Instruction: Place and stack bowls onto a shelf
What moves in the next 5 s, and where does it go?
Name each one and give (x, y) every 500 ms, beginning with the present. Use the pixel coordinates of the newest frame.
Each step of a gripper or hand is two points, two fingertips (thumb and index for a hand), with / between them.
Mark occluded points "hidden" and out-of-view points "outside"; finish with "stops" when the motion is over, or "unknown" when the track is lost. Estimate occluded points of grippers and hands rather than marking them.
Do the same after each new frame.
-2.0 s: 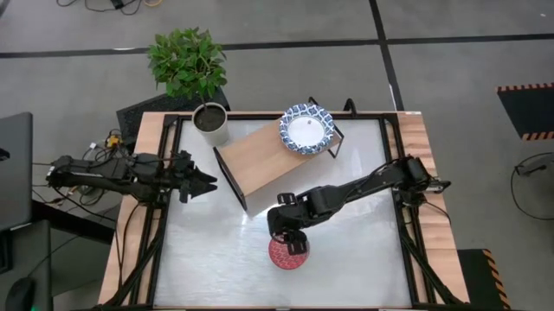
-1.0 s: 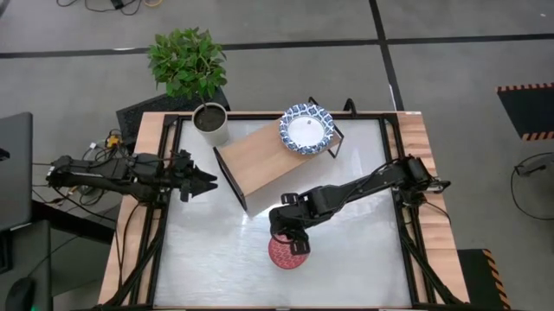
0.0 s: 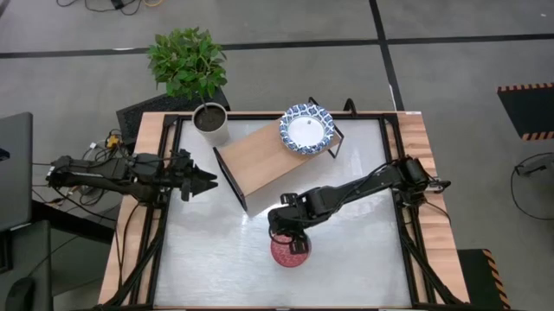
red patterned bowl: (290, 248) (288, 244) (259, 187) (256, 150) (255, 153) (254, 159) stops
robot's right gripper: (286, 230)/(285, 229) (283, 226)/(283, 225) (261, 171)/(261, 170) (263, 135)/(264, 134) (261, 145)/(262, 145) (261, 151)/(266, 147) (260, 141)/(267, 136) (292, 208)/(296, 198) (277, 234)/(275, 220) (279, 240)/(274, 227) (282, 240)/(278, 232)

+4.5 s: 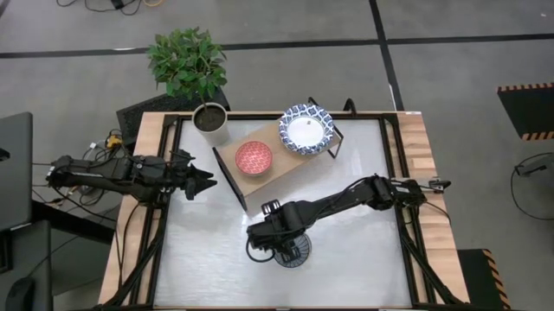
blue striped bowl: (292, 248) (292, 250) (292, 251) (285, 240) (274, 207) (257, 154) (250, 144) (254, 149) stops
robot's right gripper: (279, 240)/(274, 227) (282, 240)/(278, 232) (281, 236)/(281, 234) (280, 229)/(279, 228) (263, 194)/(263, 192) (259, 139)/(260, 138) (257, 136)/(258, 136) (262, 143)/(262, 143) (261, 145)/(262, 144) (258, 143)/(262, 140) (258, 138)/(262, 135)

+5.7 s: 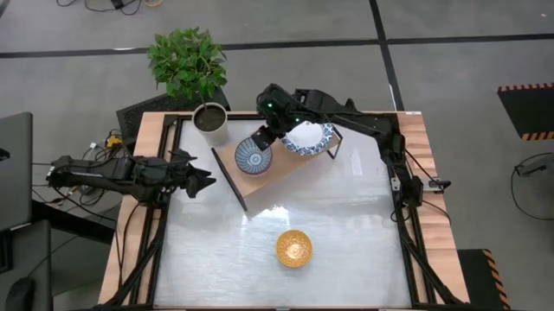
robot's right gripper: (258, 140)/(262, 138) (259, 136)/(262, 133) (266, 141)/(268, 139) (266, 141)/(268, 140) (266, 142)/(268, 140) (266, 143)/(267, 141) (269, 145)/(270, 143) (293, 216)/(296, 206) (304, 222)/(308, 212) (301, 233)/(306, 223) (304, 237)/(307, 231)

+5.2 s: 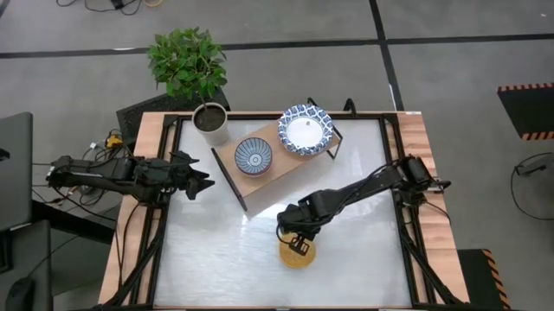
yellow patterned bowl: (297, 250) (297, 247) (295, 247) (284, 230) (263, 180) (255, 146) (255, 149) stops
robot's right gripper: (306, 234)/(306, 233) (306, 230)/(306, 230) (302, 231)/(302, 231) (297, 227)/(297, 227) (269, 153)/(269, 153) (267, 133)/(267, 132) (268, 136)/(268, 136) (266, 139)/(269, 137) (276, 141)/(279, 138) (307, 212)/(309, 204) (300, 232)/(304, 220)

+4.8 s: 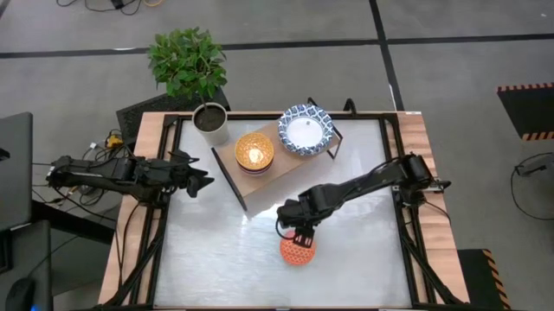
orange patterned bowl: (297, 247) (297, 247) (299, 246) (283, 205) (272, 142) (258, 138) (256, 145) stops
robot's left gripper: (208, 173)/(214, 179) (207, 175)/(213, 181) (207, 175)/(213, 181) (207, 175)/(212, 181) (207, 175)/(212, 181) (206, 175)/(212, 180) (206, 175)/(212, 180) (206, 174)/(212, 180) (207, 172)/(213, 177) (193, 150)/(190, 159) (186, 152)/(185, 163)
robot's right gripper: (304, 228)/(308, 215) (301, 235)/(306, 224) (303, 232)/(303, 232) (289, 203)/(289, 202) (280, 133)/(280, 133) (266, 129)/(267, 128) (266, 136)/(266, 136) (266, 136)/(269, 133) (263, 128)/(267, 125) (329, 110)/(330, 103) (364, 139)/(364, 133)

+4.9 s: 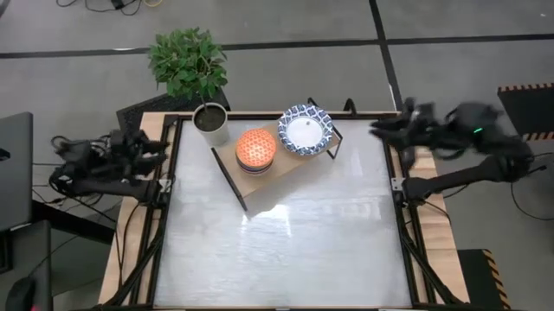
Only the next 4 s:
human hand: outside outside outside outside outside (4, 303)/(27, 282) (10, 291)/(33, 281) (14, 284)/(36, 281) (15, 285)/(36, 282)
robot's left gripper: (172, 144)/(170, 155) (213, 179)/(210, 190) (218, 188)/(215, 200) stops
robot's right gripper: (369, 131)/(369, 124) (354, 164)/(354, 159) (346, 179)/(345, 174) (342, 179)/(343, 174) (340, 187)/(341, 182) stops

